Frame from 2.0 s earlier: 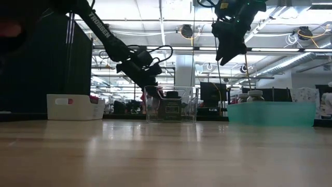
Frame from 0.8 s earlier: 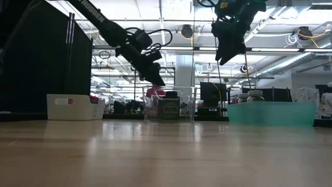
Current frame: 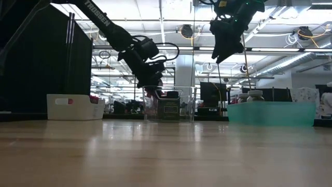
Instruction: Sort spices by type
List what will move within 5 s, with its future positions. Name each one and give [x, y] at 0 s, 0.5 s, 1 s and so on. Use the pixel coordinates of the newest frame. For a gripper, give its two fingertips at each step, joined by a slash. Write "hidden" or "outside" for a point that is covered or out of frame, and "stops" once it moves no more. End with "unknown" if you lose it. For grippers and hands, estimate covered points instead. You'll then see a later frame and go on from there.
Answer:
robot's left gripper: [160, 98]/[160, 98] [161, 95]/[161, 95] [155, 61]/[155, 61] [158, 46]/[158, 46] [160, 43]/[160, 43] [160, 15]/[160, 15] outside outside outside outside [83, 11]/[82, 10]
robot's right gripper: [212, 59]/[216, 63] [212, 59]/[216, 63] [206, 53]/[209, 59] [193, 82]/[193, 82] [193, 93]/[193, 93] [208, 77]/[208, 77] [200, 19]/[200, 19] outside outside [247, 9]/[247, 9] [252, 23]/[252, 23]

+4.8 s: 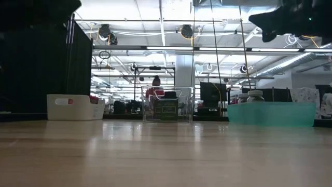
robot's left gripper: outside [83, 34]/[83, 34] [82, 44]/[81, 44] stops
robot's right gripper: [249, 17]/[249, 17] [255, 24]/[255, 24] [252, 32]/[252, 32] [254, 39]/[254, 39] [254, 53]/[254, 53] stops

